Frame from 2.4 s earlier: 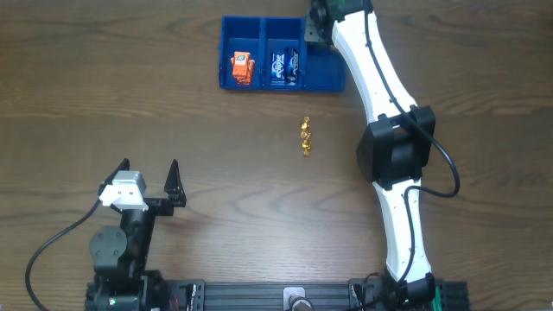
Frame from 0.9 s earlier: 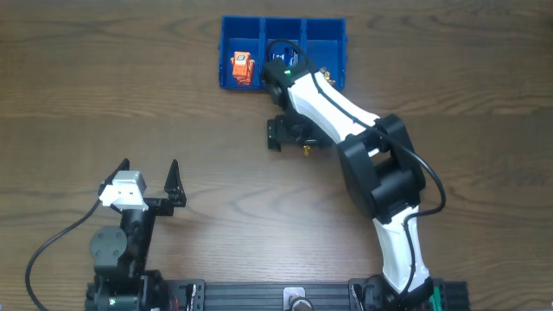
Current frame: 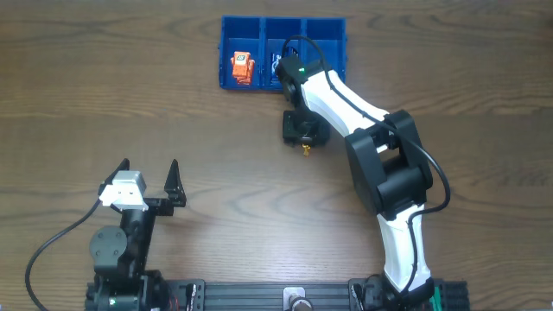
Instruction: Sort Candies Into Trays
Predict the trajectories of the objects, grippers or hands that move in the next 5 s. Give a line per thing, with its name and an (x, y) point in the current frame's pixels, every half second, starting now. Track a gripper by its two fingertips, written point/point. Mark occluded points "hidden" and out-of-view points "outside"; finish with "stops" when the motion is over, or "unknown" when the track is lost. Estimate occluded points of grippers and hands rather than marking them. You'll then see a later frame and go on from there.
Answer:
gold wrapped candy: (306, 144) (303, 146) (304, 147) hidden (310, 72) hidden hidden hidden hidden hidden (310, 72)
robot's right gripper: (296, 144)/(313, 146) (302, 146)/(308, 146) (300, 123)/(307, 124) (318, 39)/(324, 39) (305, 51)/(345, 51) (302, 92)/(342, 93) (286, 121)/(324, 121) (288, 126)/(326, 127) (301, 127)/(310, 128) (300, 111)/(306, 111) (319, 17)/(326, 17)

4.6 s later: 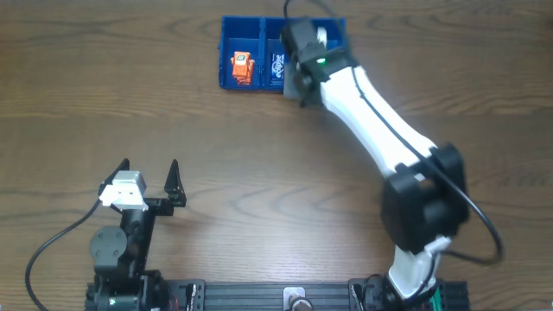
robot's right gripper: (301, 80)/(308, 80) (321, 26)/(328, 27) (303, 31)/(344, 32) outside (422, 46)/(484, 54) (425, 117)/(485, 126) (398, 143)/(452, 143) (395, 149)/(447, 150) (389, 156)/(437, 158) stops

